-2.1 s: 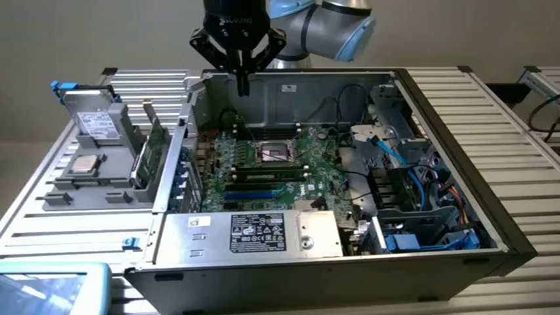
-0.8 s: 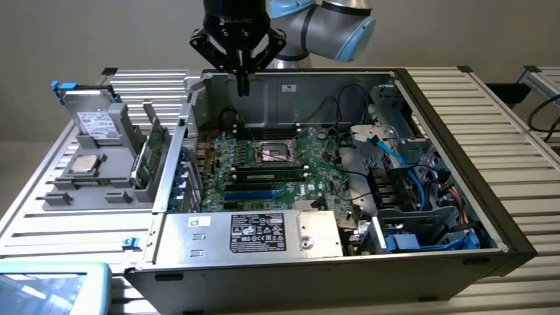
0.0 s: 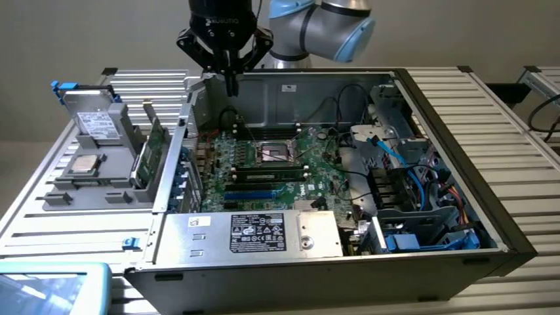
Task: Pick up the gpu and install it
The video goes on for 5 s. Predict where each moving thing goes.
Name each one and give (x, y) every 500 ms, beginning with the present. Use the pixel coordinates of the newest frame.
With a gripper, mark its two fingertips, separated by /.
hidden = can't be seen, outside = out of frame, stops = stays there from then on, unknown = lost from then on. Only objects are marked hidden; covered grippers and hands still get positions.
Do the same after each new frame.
gripper: (234, 92)/(233, 92) (222, 92)/(220, 92) (207, 93)/(206, 93) (192, 93)/(191, 93) (177, 94)/(176, 94) (162, 95)/(161, 95) (147, 95)/(146, 95) (132, 96)/(131, 96) (119, 98)/(118, 98) (114, 100)/(112, 100) (111, 100)/(110, 100)

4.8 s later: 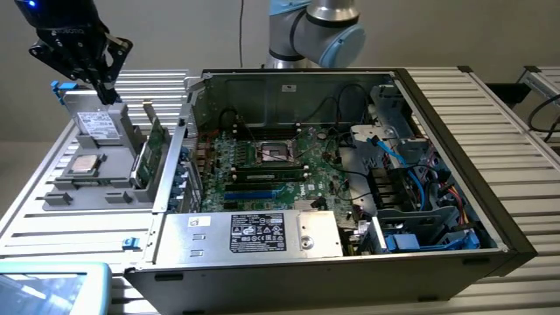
gripper: (111, 100)/(110, 100) (111, 100)/(110, 100) (111, 100)/(110, 100) (111, 100)/(109, 100) (117, 100)/(103, 100) (124, 100)/(98, 100) (123, 104)/(97, 104) (121, 105)/(97, 105) (124, 105)/(99, 106) (126, 109)/(102, 110) (128, 114)/(104, 114)

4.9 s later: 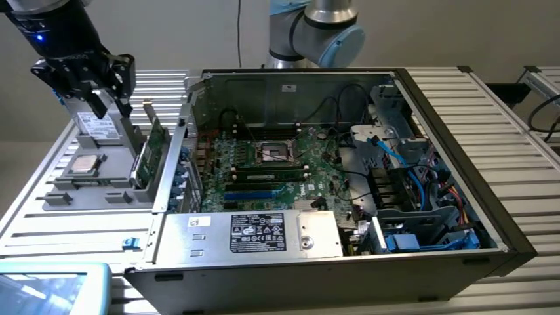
gripper: (127, 113)/(104, 113) (131, 116)/(107, 117) (134, 116)/(111, 117) (136, 118)/(114, 118) (137, 122)/(115, 123) (139, 127)/(117, 128) (140, 134)/(118, 135) (144, 138)/(122, 138) (145, 139)/(123, 140) (146, 144)/(125, 145) (149, 147)/(128, 148)

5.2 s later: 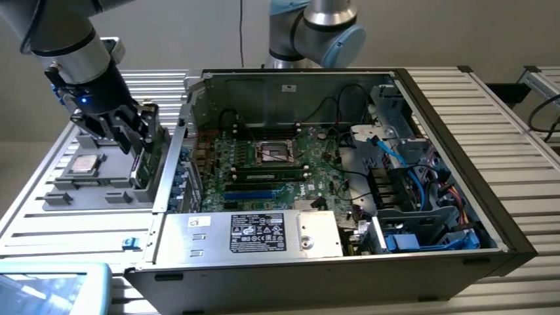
gripper: (150, 148)/(129, 149) (152, 151)/(132, 151) (154, 153)/(133, 154) (155, 153)/(135, 154) (156, 154)/(136, 155) (157, 156)/(137, 156) (157, 156)/(138, 156) (158, 156)/(138, 157) (158, 157)/(139, 157) (155, 157)/(143, 158) (153, 158)/(144, 158)

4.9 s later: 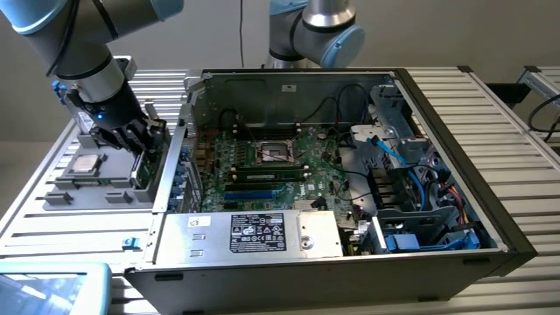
green graphics card: (150, 155) (147, 151) (144, 146) (140, 138) (136, 129) (131, 120) (126, 109) (122, 98) (119, 87) (121, 77) (126, 68)
gripper: (153, 158)/(144, 158) (152, 155)/(143, 155) (149, 147)/(139, 147) (145, 138)/(135, 139) (141, 129)/(131, 130) (137, 120)/(127, 120) (133, 109)/(122, 110) (128, 99)/(116, 99) (124, 88)/(113, 88) (126, 75)/(114, 75) (133, 64)/(120, 64)

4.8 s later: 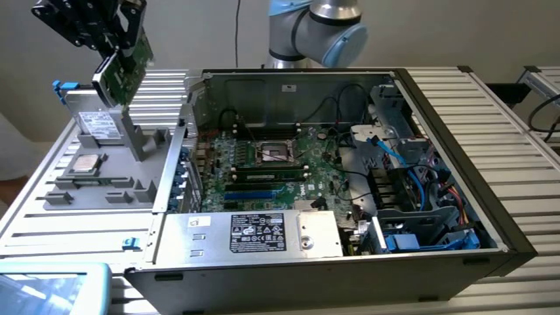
green graphics card: (123, 71) (132, 65) (143, 61) (154, 62) (166, 62) (177, 63) (189, 64) (204, 67) (220, 71) (235, 74) (247, 77)
gripper: (130, 68)/(117, 68) (137, 61)/(124, 61) (151, 59)/(138, 59) (164, 59)/(151, 59) (173, 59)/(160, 59) (181, 59)/(168, 59) (194, 60)/(181, 59) (210, 61)/(196, 60) (226, 63)/(213, 62) (242, 67)/(229, 66) (255, 72)/(242, 71)

